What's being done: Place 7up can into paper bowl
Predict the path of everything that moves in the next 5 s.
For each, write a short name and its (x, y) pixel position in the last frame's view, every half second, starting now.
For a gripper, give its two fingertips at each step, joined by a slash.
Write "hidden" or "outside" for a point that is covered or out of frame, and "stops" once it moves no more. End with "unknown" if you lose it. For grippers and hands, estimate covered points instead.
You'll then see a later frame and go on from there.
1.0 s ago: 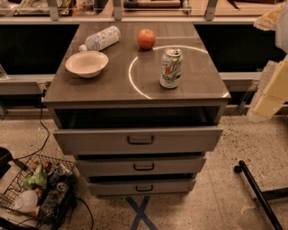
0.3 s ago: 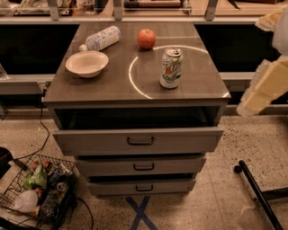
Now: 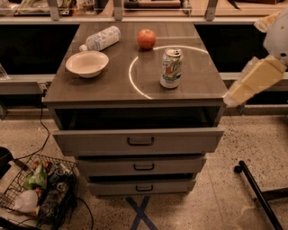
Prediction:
7up can: (171, 68) (171, 68) (171, 68) (171, 68) (171, 68) (171, 68) (171, 68) (171, 68) (171, 68) (166, 69) (165, 69)
robot gripper: (227, 102)/(255, 24) (211, 92)/(250, 32) (197, 82)/(244, 37) (189, 78)/(238, 43) (183, 76)/(232, 44) (172, 78)/(216, 51) (162, 80)/(202, 56) (156, 78)/(192, 55) (150, 73)/(180, 52) (152, 66)/(167, 54) (152, 66)/(166, 54)

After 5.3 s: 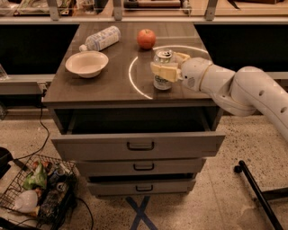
7up can: (164, 69) (151, 47) (132, 22) (115, 29) (98, 36) (87, 40) (86, 42) (86, 44) (84, 48) (81, 50) (79, 51)
robot gripper: (152, 66)/(165, 54) (139, 42)/(153, 31) (119, 13)/(134, 4) (101, 21)/(116, 12) (83, 29)/(98, 20) (71, 34)/(86, 25) (70, 36)/(84, 27) (71, 39)/(85, 29) (69, 44)/(82, 34) (66, 46)/(80, 36) (64, 46)/(78, 36)

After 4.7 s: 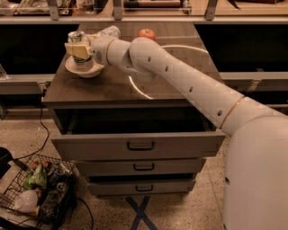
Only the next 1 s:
robot gripper: (66, 46)/(79, 36) (62, 47)/(80, 36) (58, 49)/(86, 35)

